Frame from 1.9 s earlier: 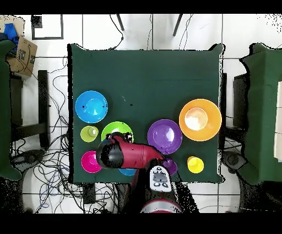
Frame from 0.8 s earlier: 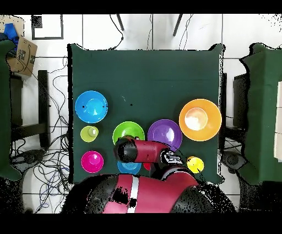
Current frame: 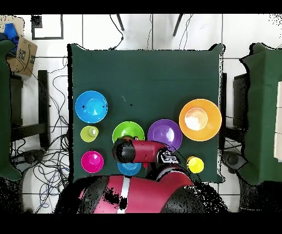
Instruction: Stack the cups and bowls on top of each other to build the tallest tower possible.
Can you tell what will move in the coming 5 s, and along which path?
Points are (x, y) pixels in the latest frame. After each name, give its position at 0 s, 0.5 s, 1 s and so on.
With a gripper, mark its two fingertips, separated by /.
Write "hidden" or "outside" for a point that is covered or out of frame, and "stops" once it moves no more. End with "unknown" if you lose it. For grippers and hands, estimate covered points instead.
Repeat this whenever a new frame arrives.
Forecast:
green bowl: (129, 137) (127, 137) (126, 135) (127, 129) (128, 123) (131, 118) stops
gripper: (126, 139)/(133, 138) (125, 139)/(133, 138) (124, 136)/(132, 135) (124, 131)/(132, 130) (125, 116)/(133, 115) (128, 104)/(137, 104) (134, 96)/(143, 96) (133, 91)/(142, 91) (127, 92)/(136, 91) (116, 102)/(125, 100) (114, 112)/(122, 111)

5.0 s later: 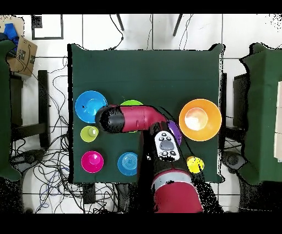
green bowl: (132, 116) (132, 116) (129, 118) (134, 125) (134, 123) (137, 114) (138, 110) (138, 110) (138, 110) (138, 111) (141, 107)
gripper: (114, 112)/(122, 111) (117, 120)/(125, 118) (124, 127)/(132, 125) (124, 131)/(132, 129) (124, 131)/(132, 129) (127, 127)/(135, 126) (129, 121)/(138, 120) (127, 110)/(137, 109) (125, 102)/(134, 101) (123, 97)/(132, 97) (126, 99)/(134, 98)

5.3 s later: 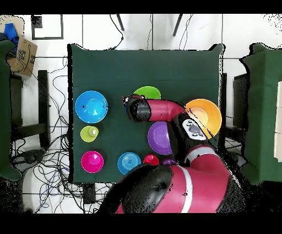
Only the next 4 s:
green bowl: (147, 101) (150, 96) (150, 97) (158, 100) (157, 102) (155, 100) (152, 98) stops
gripper: (130, 98)/(138, 97) (136, 97)/(144, 97) (136, 97)/(144, 97) (138, 97)/(146, 96) (139, 94)/(147, 94) (137, 89)/(145, 89) (134, 86)/(142, 86) (125, 83)/(134, 82) (107, 81)/(117, 79)

